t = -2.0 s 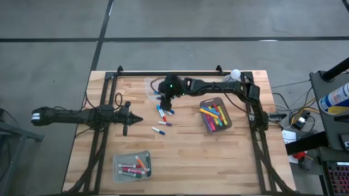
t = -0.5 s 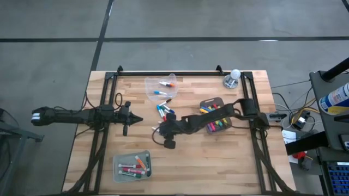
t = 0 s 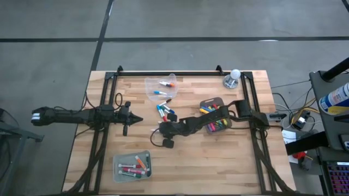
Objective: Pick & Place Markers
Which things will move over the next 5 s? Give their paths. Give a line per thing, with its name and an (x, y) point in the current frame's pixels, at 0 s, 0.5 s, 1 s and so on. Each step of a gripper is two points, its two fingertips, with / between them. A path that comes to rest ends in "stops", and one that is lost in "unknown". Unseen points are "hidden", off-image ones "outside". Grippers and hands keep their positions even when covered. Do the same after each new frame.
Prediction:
white marker with dark blue cap: (158, 131) (158, 131) (158, 120) (162, 102) (167, 84) (166, 83) (166, 84) (166, 87) (166, 90) stops
robot's right gripper: (161, 133)/(161, 130) (161, 132)/(161, 131) (160, 122)/(160, 121) (162, 104)/(162, 103) (164, 83)/(165, 82) (168, 85)/(169, 84) (167, 87)/(168, 86) (167, 87)/(168, 85) (166, 87)/(169, 84) (161, 94)/(163, 89) (160, 111)/(160, 107)

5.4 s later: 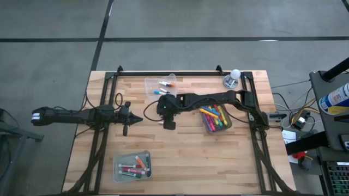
white marker with purple cap: (165, 124) (165, 124) (164, 123) (164, 123) (167, 122) (179, 120) hidden hidden hidden hidden hidden
robot's right gripper: (161, 117)/(162, 113) (167, 123)/(167, 119) (167, 125)/(168, 121) (169, 125)/(169, 124) (166, 121)/(166, 120) (165, 109)/(165, 108) (178, 116)/(178, 113) (180, 119)/(181, 114) (178, 122)/(179, 118) (179, 123)/(179, 120) (177, 120)/(177, 119)

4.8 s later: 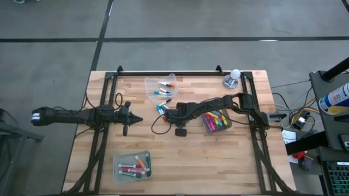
robot's right gripper: (178, 122)/(178, 121) (170, 111)/(170, 110) (160, 86)/(160, 85) (163, 81)/(163, 80) (161, 84)/(162, 81) (163, 90)/(165, 86) (168, 99)/(168, 98) (165, 104)/(165, 104) (181, 112)/(181, 111) (196, 113)/(196, 113) (205, 115)/(205, 115)

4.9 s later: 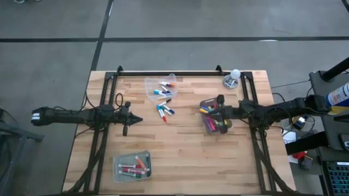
robot's left gripper: (143, 121)/(143, 121) (143, 120)/(143, 120) (144, 117)/(144, 117) (144, 113)/(144, 113) (152, 115)/(152, 115) (161, 115)/(161, 118) (160, 111)/(160, 115) (162, 110)/(161, 113) (160, 115)/(160, 116) (159, 115)/(159, 115) (163, 106)/(163, 107)
robot's right gripper: (204, 115)/(204, 114) (212, 116)/(212, 115) (215, 116)/(215, 116) (219, 114)/(219, 114) stops

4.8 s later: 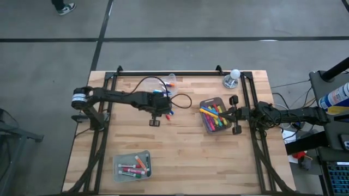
robot's left gripper: (161, 112)/(161, 112) (165, 97)/(165, 98) (162, 83)/(162, 83) (164, 85)/(164, 86) (164, 91)/(165, 92) (164, 91)/(164, 92) (162, 86)/(162, 90) (162, 84)/(163, 88) (163, 106)/(162, 110) (166, 111)/(165, 115) (166, 112)/(165, 116)

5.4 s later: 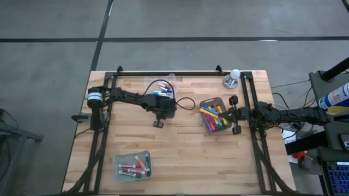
white marker with red cap: hidden hidden hidden (165, 82) (163, 83) (163, 87) (162, 88) (163, 89) hidden hidden hidden
robot's left gripper: (166, 114)/(166, 115) (166, 111)/(166, 112) (169, 98)/(169, 98) (163, 82)/(163, 83) (162, 83)/(163, 83) (160, 89)/(161, 89) (161, 88)/(161, 89) (161, 87)/(161, 89) (165, 85)/(165, 88) (168, 101)/(167, 103) (169, 110)/(169, 113)

